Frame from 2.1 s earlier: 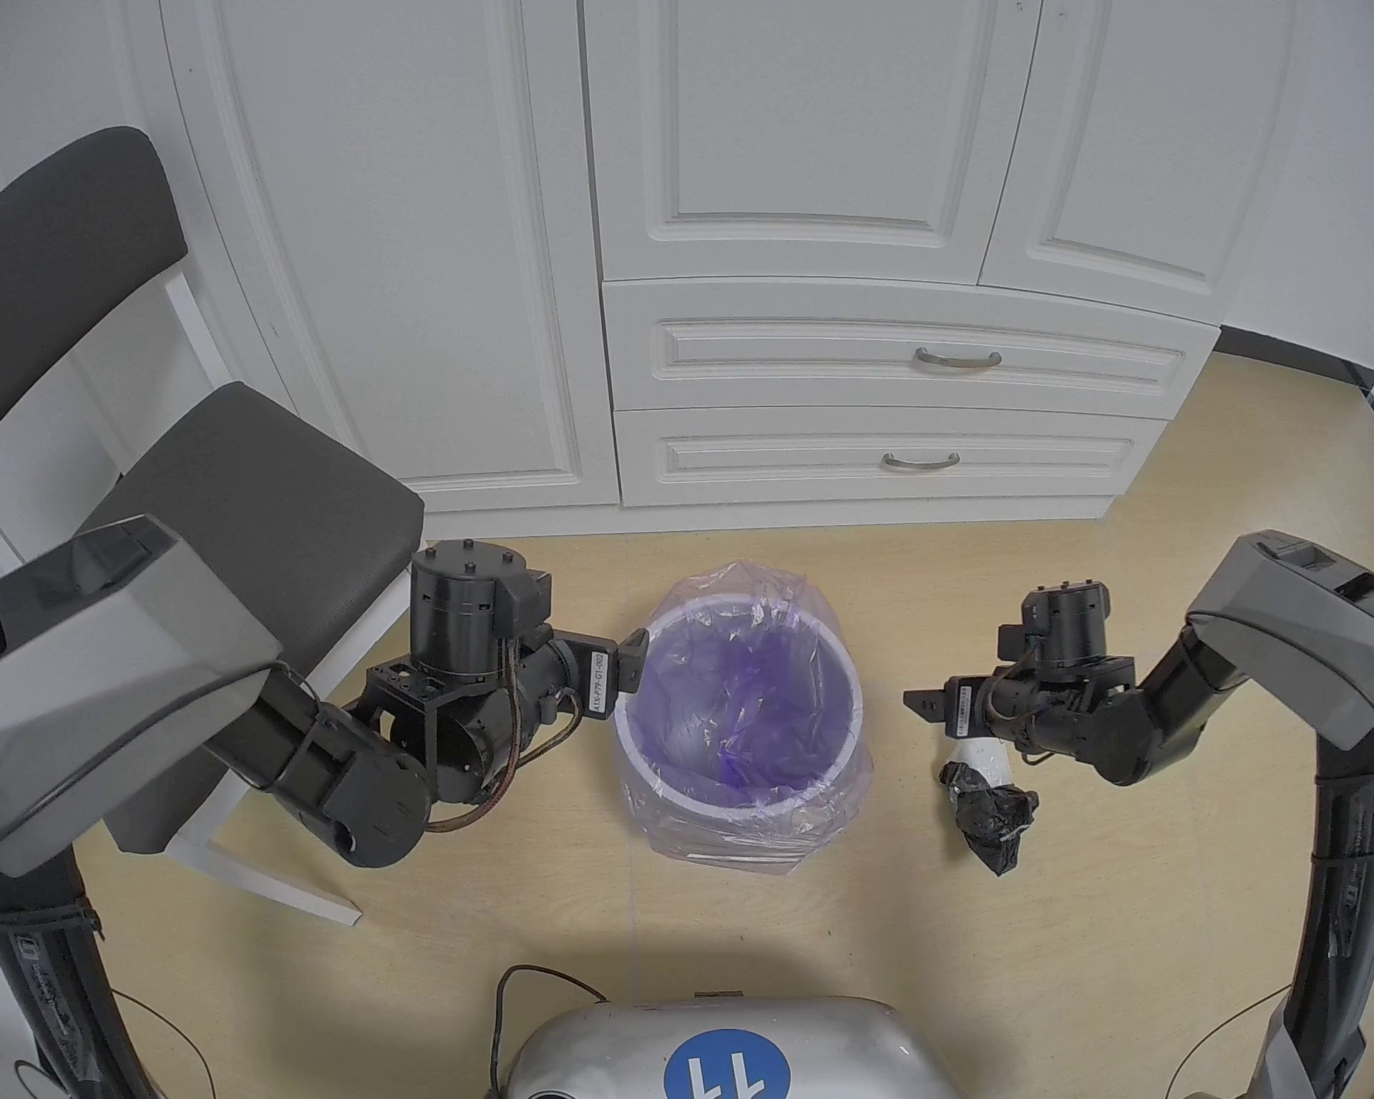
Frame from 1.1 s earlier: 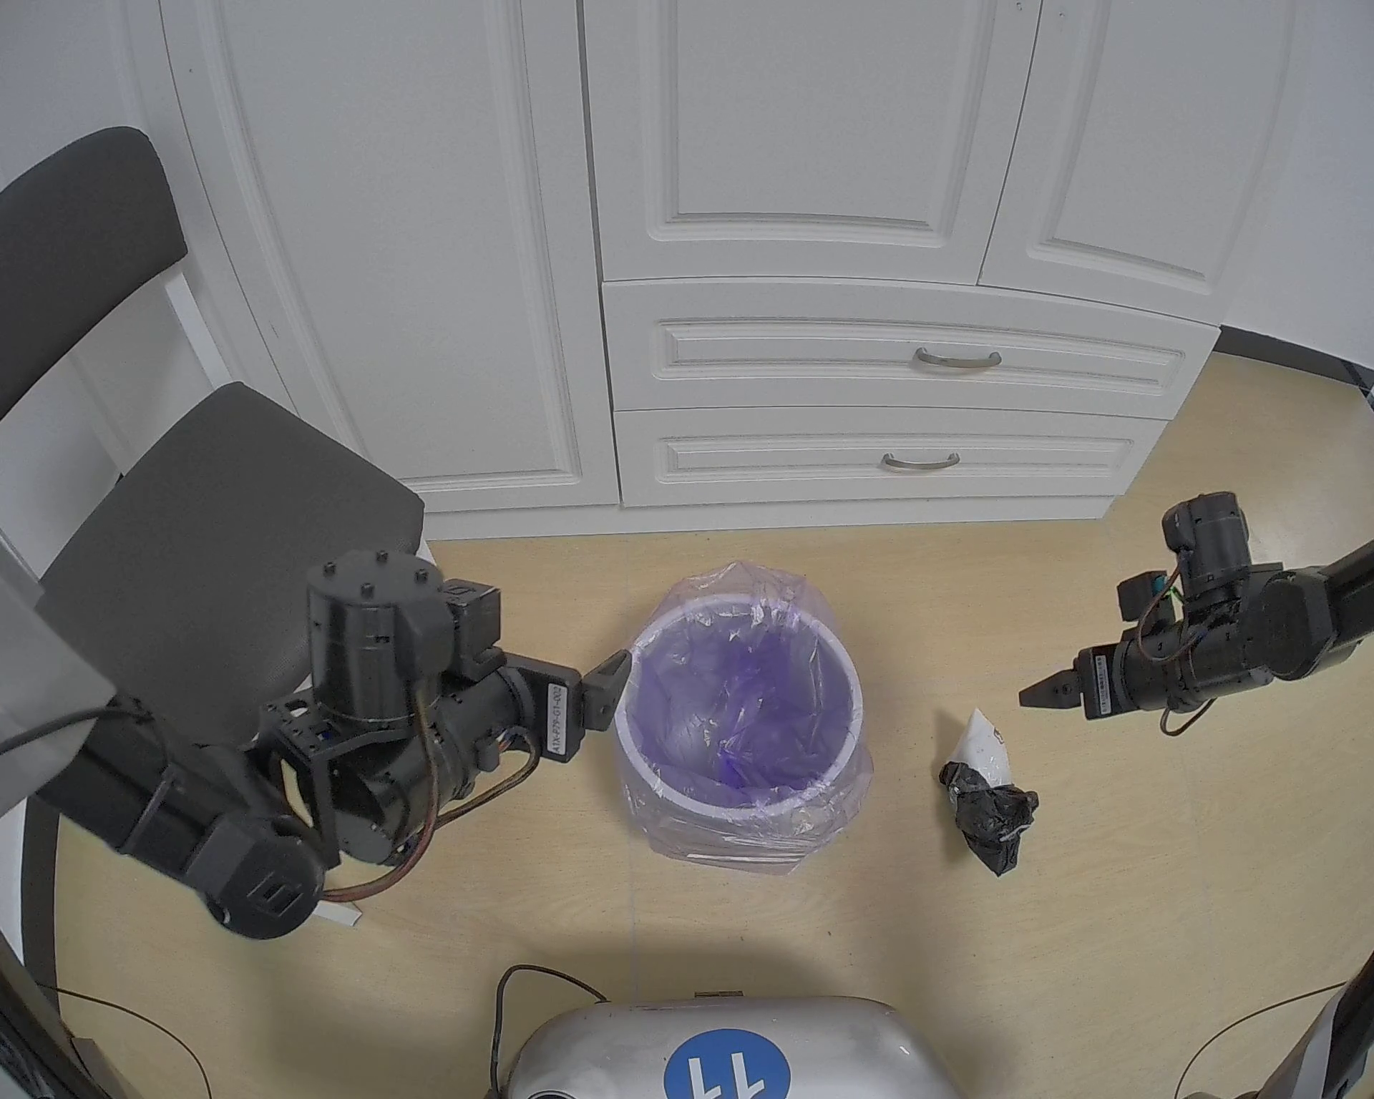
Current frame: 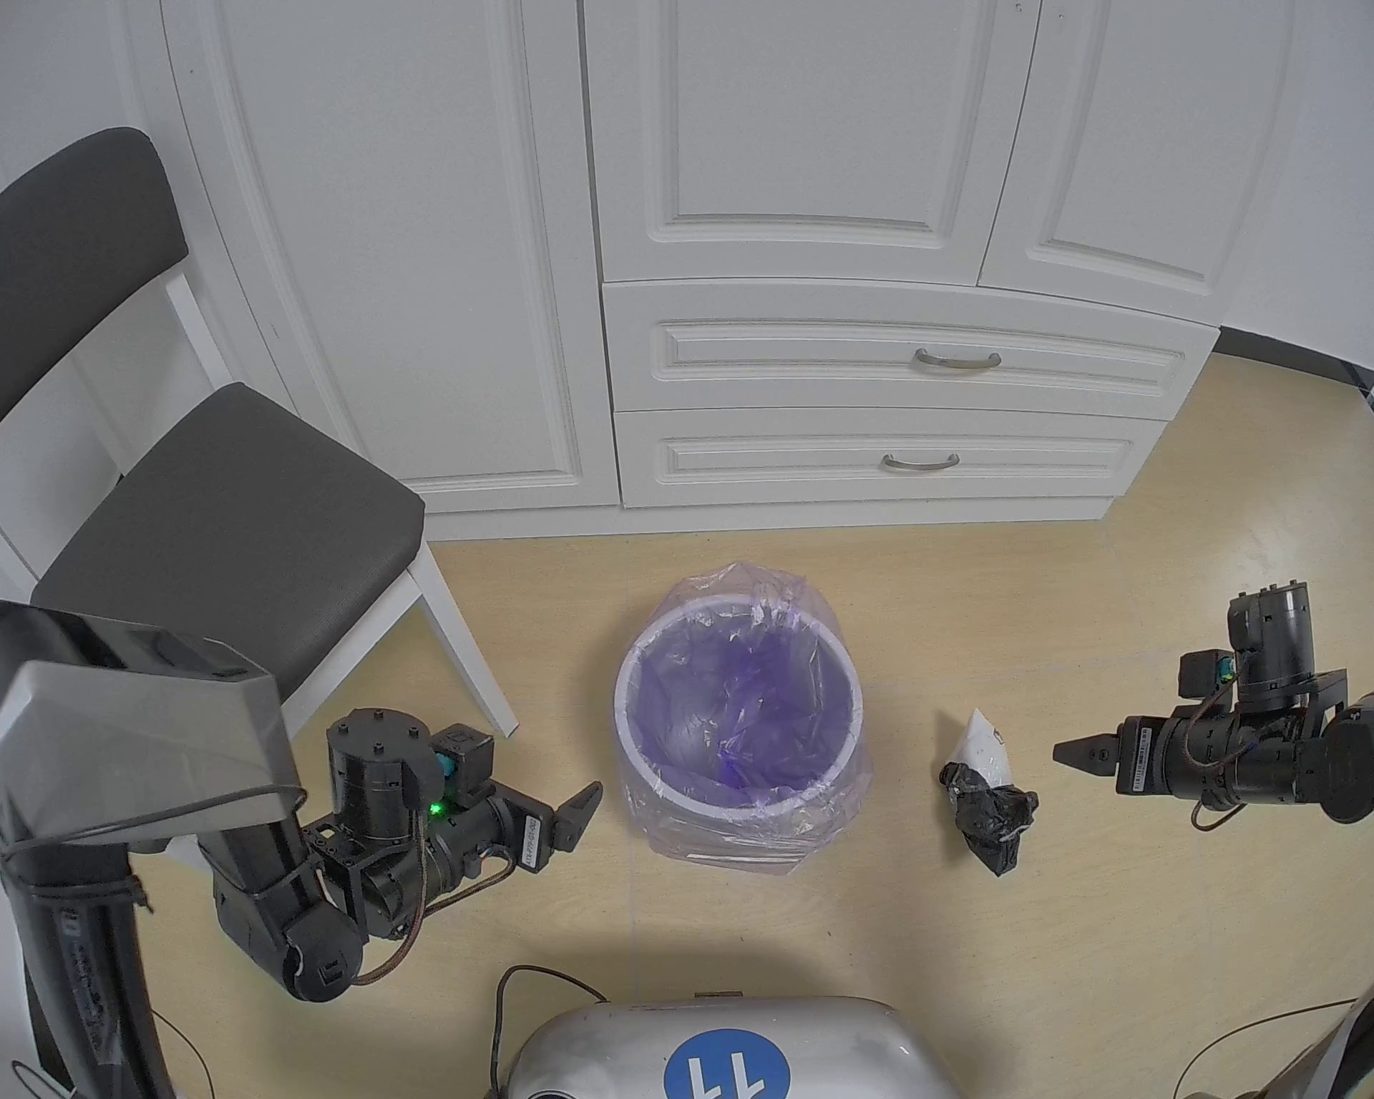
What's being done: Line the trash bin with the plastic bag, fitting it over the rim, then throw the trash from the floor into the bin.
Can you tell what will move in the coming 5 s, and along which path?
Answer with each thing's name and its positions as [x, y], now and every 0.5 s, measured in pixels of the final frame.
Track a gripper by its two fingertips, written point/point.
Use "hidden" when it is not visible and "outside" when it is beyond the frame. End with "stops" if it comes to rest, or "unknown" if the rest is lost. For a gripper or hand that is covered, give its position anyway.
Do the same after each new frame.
robot's left gripper: [491, 745]/[594, 789] [517, 773]/[593, 835] [564, 767]/[632, 828] [608, 751]/[659, 797] [607, 750]/[611, 753] [605, 712]/[608, 715] [618, 704]/[621, 706] [615, 721]/[627, 730] [565, 719]/[625, 770] [532, 716]/[601, 773] [529, 721]/[608, 779]
robot's right gripper: [1059, 753]/[1140, 756] [1014, 736]/[1069, 767] [968, 754]/[1009, 792] [953, 799]/[996, 836] [951, 808]/[996, 842] [949, 815]/[995, 847] [947, 823]/[995, 852] [947, 824]/[995, 853] [947, 822]/[995, 851] [935, 737]/[983, 766] [910, 629]/[962, 667]

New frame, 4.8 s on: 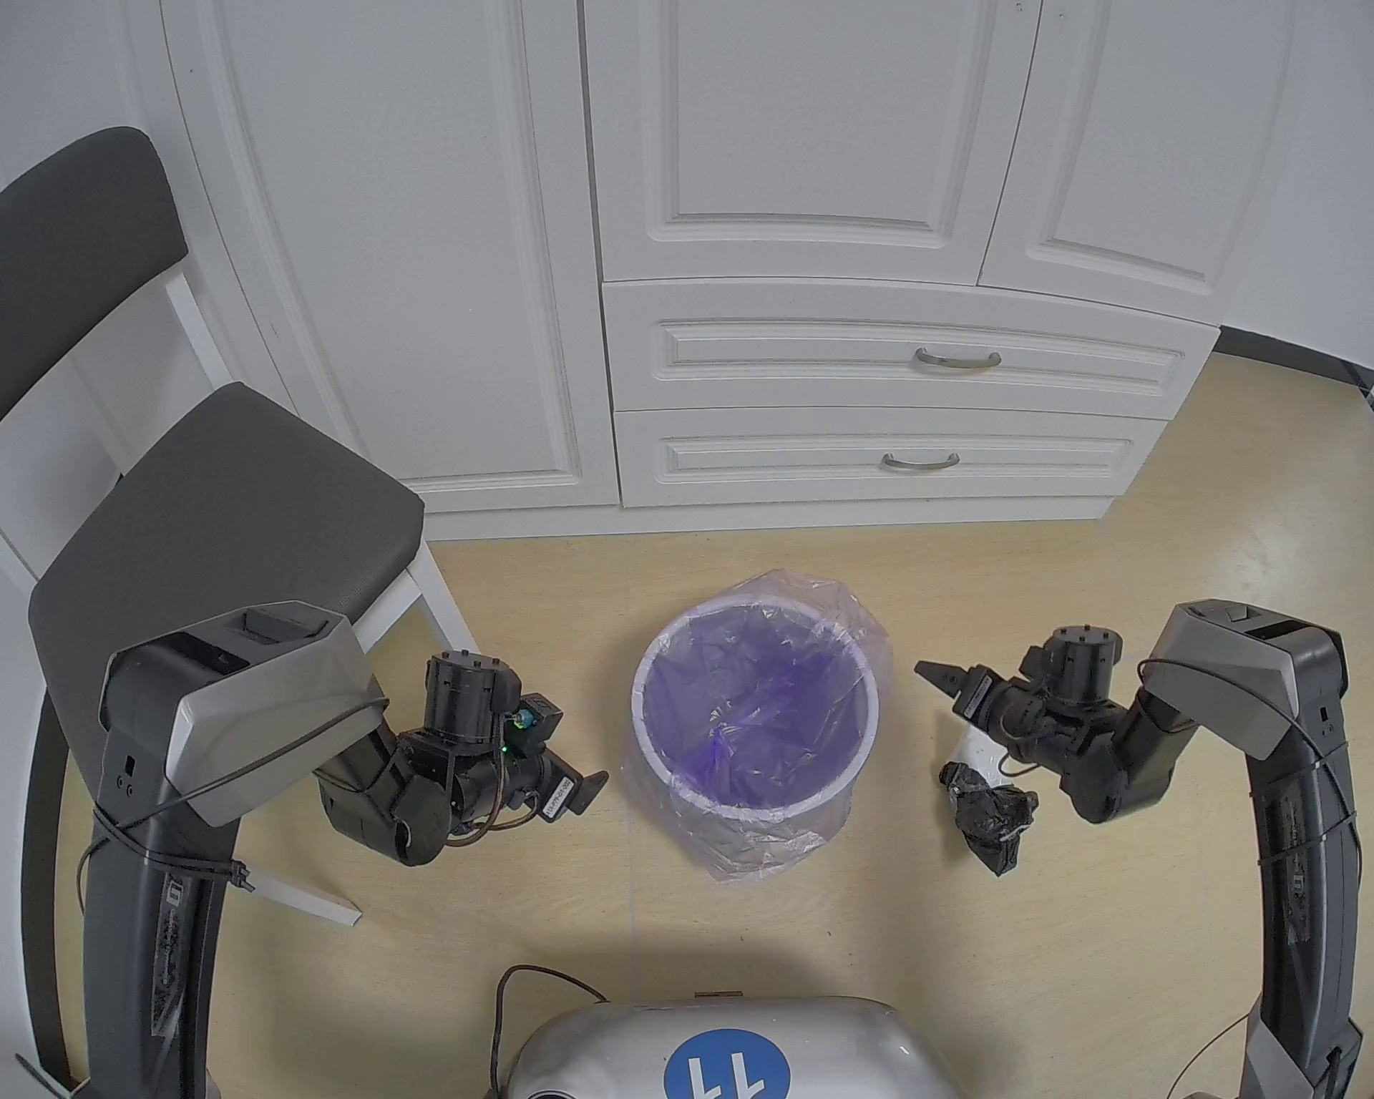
robot's left gripper: [527, 719]/[601, 777] [527, 738]/[614, 795] [502, 754]/[593, 807] [493, 753]/[582, 808] [486, 744]/[573, 801] [487, 745]/[573, 804] [477, 757]/[564, 813] [461, 786]/[549, 840] [466, 802]/[552, 857] stops
robot's right gripper: [920, 667]/[971, 703] [880, 611]/[934, 650] [845, 656]/[903, 688] [838, 674]/[897, 704] [837, 683]/[897, 710] [835, 698]/[898, 720] [851, 693]/[914, 716] [939, 695]/[999, 698] [967, 750]/[1025, 742] [960, 784]/[1018, 765] [960, 827]/[1015, 799]

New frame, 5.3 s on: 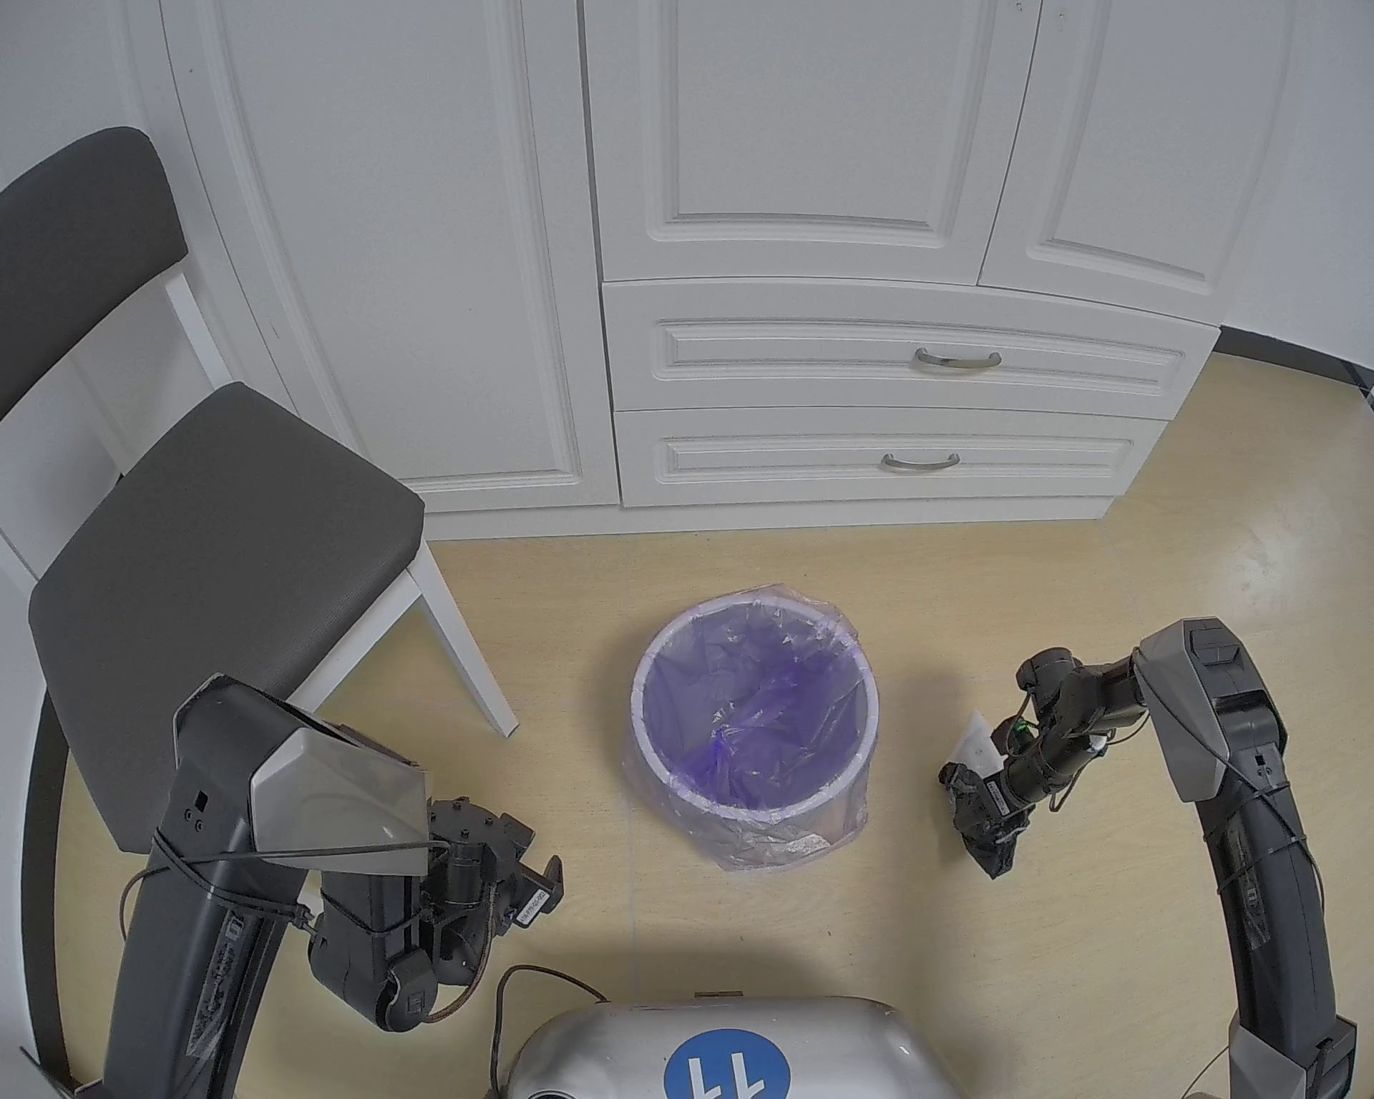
crumpled black and white trash: [983, 794] [979, 790] [980, 718] [966, 628] [951, 536] [911, 487] [794, 595] [769, 624] [772, 629] [775, 634] [773, 652]
robot's left gripper: [466, 806]/[551, 862] [467, 807]/[552, 864] [467, 807]/[551, 866] [471, 809]/[551, 871] [459, 771]/[548, 837] [441, 667]/[556, 740] [318, 507]/[463, 564] [230, 449]/[379, 489] stops
robot's right gripper: [963, 826]/[1010, 803] [985, 815]/[988, 814] [977, 749]/[981, 748] [959, 663]/[963, 663] [988, 533]/[991, 533] [893, 534]/[898, 531] [767, 634]/[773, 632] [754, 667]/[759, 665] [759, 662]/[764, 661] [754, 674]/[760, 672] [706, 675]/[791, 651]

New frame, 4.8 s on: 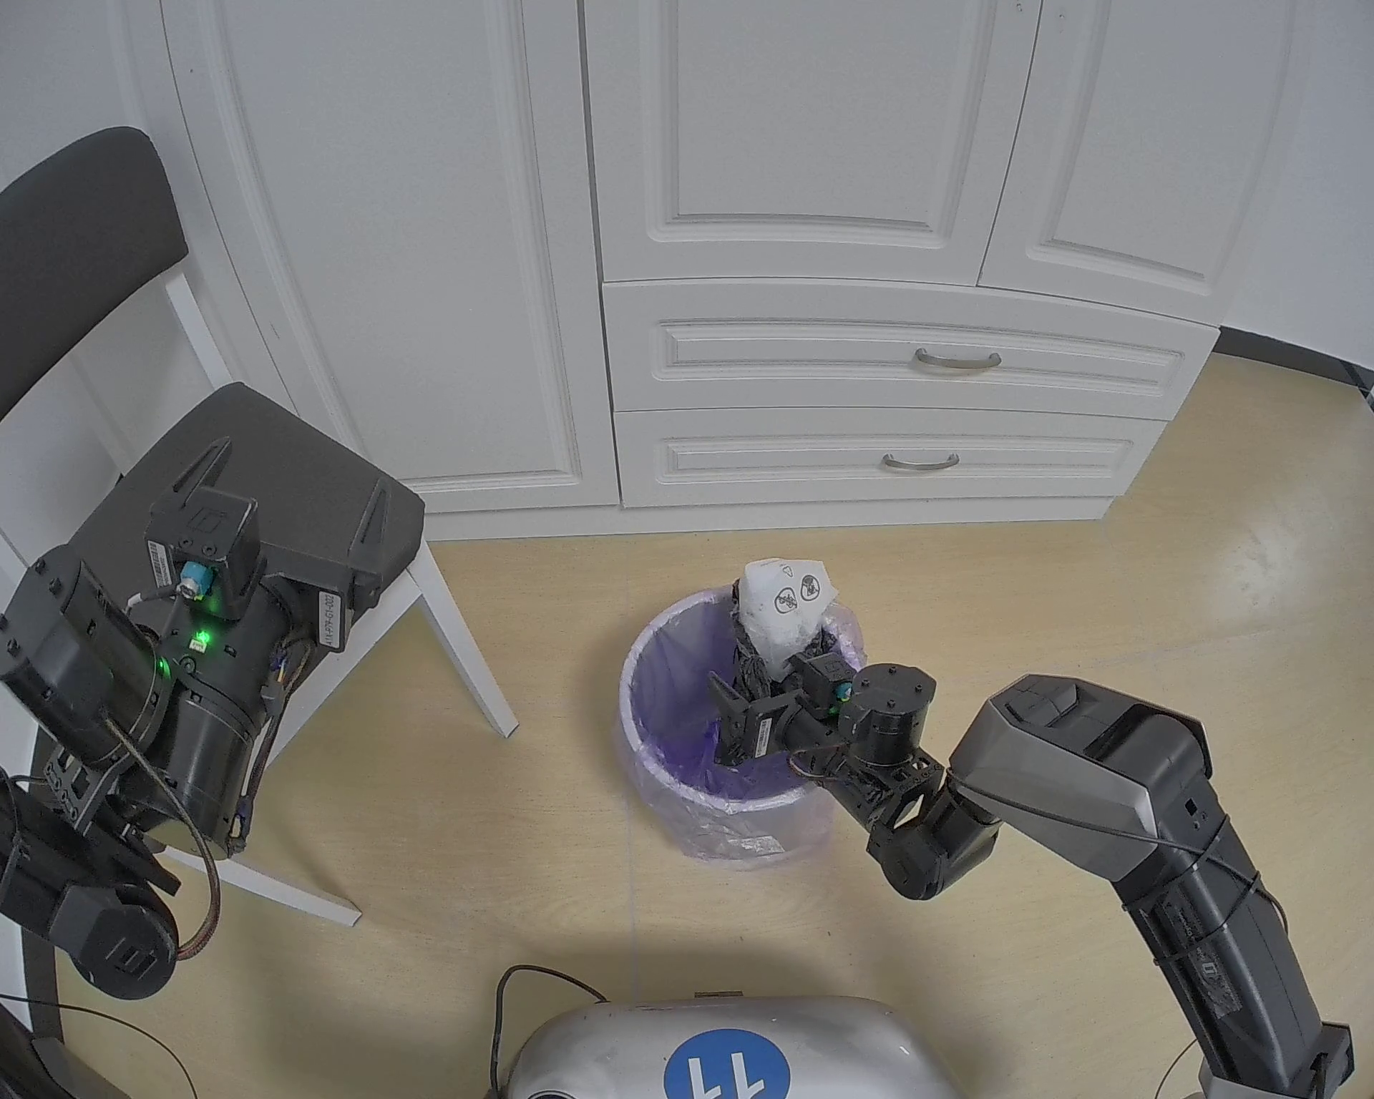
crumpled black and white trash: [777, 638] [766, 674] [756, 710] [747, 738] stops
robot's left gripper: [229, 452]/[378, 492] [229, 452]/[378, 492] [229, 452]/[377, 492] [233, 456]/[381, 497] [239, 459]/[387, 501] [254, 472]/[400, 517] [259, 478]/[403, 524] stops
robot's right gripper: [714, 676]/[788, 654] [706, 681]/[792, 655] [693, 709]/[779, 677] [718, 661]/[807, 633] [768, 592]/[853, 587] [826, 554]/[903, 572] [840, 562]/[911, 588] [818, 586]/[894, 606] [832, 600]/[907, 619] [842, 651]/[913, 670] [830, 651]/[897, 671]

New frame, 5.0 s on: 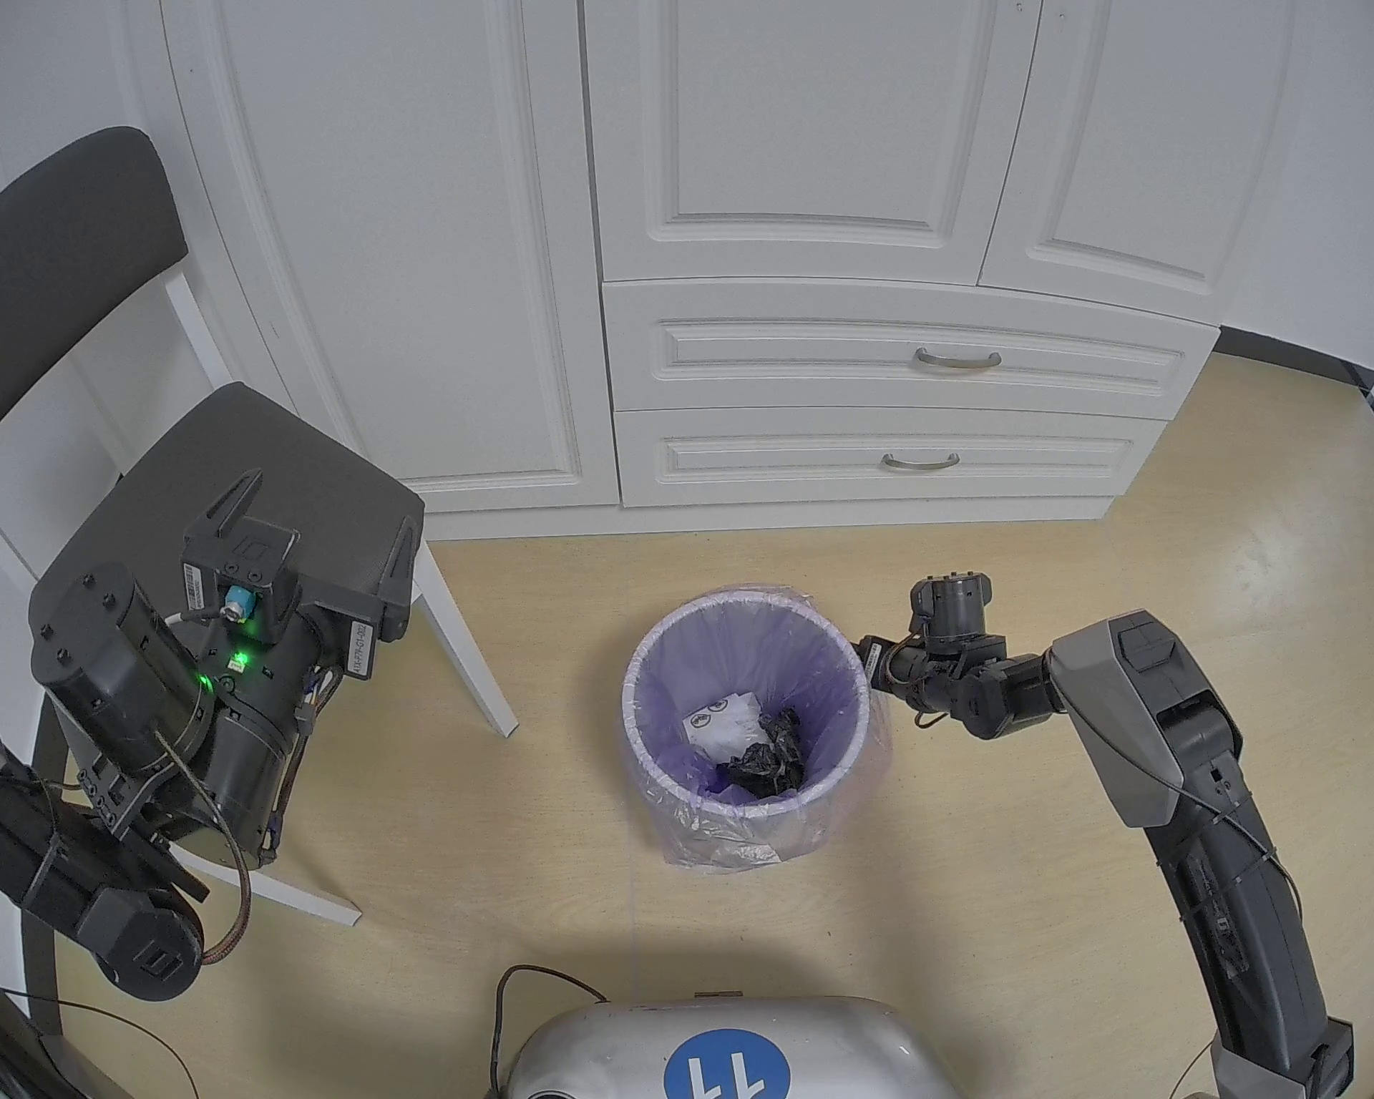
robot's left gripper: [260, 483]/[404, 529] [262, 485]/[406, 532] [262, 486]/[406, 533] [266, 489]/[409, 537] [272, 494]/[415, 543] [272, 494]/[415, 543] [272, 497]/[415, 546] [253, 497]/[394, 544] [129, 496]/[252, 521] outside/[77, 494] outside
robot's right gripper: [830, 651]/[897, 671] [842, 604]/[902, 629] [891, 631]/[954, 649] [921, 798]/[962, 757] [878, 761]/[938, 738] [867, 703]/[934, 699] [838, 720]/[907, 719] [916, 702]/[983, 709] [992, 585]/[1066, 594] [1117, 552]/[1195, 558] [1285, 567]/[1344, 586]

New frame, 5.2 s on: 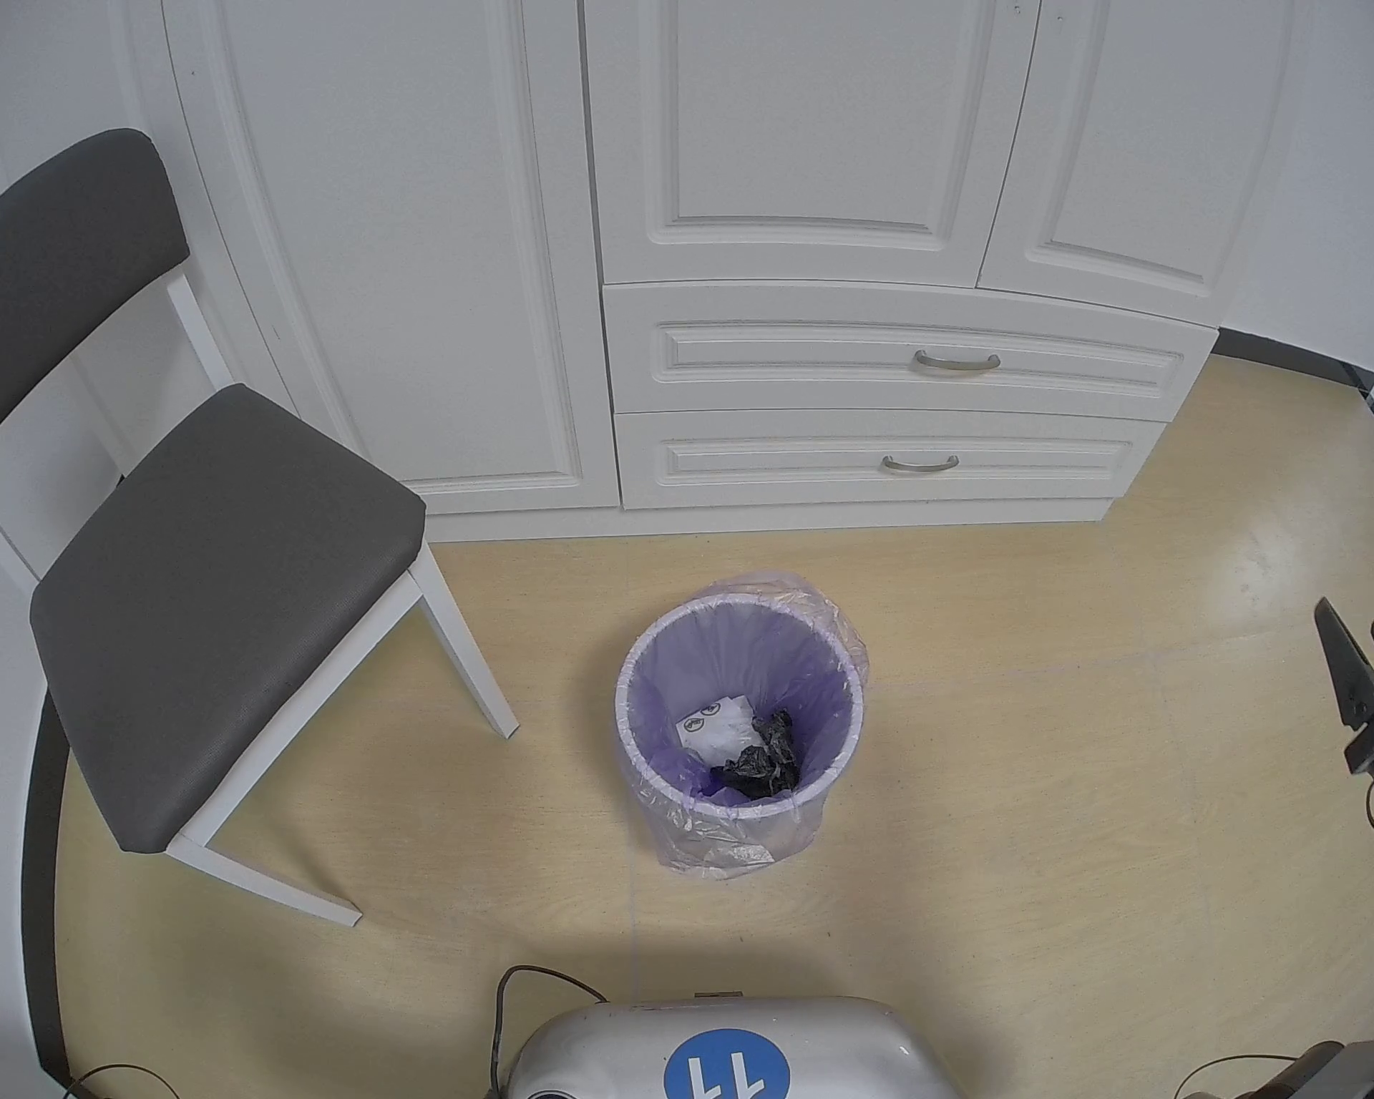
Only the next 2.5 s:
robot's left gripper: outside outside outside outside/[78, 911] [30, 910]/[122, 944] [54, 921]/[151, 968]
robot's right gripper: [1323, 607]/outside outside outside [1309, 904]/[1366, 875] [1295, 919]/[1362, 876] [1277, 937]/[1351, 888]

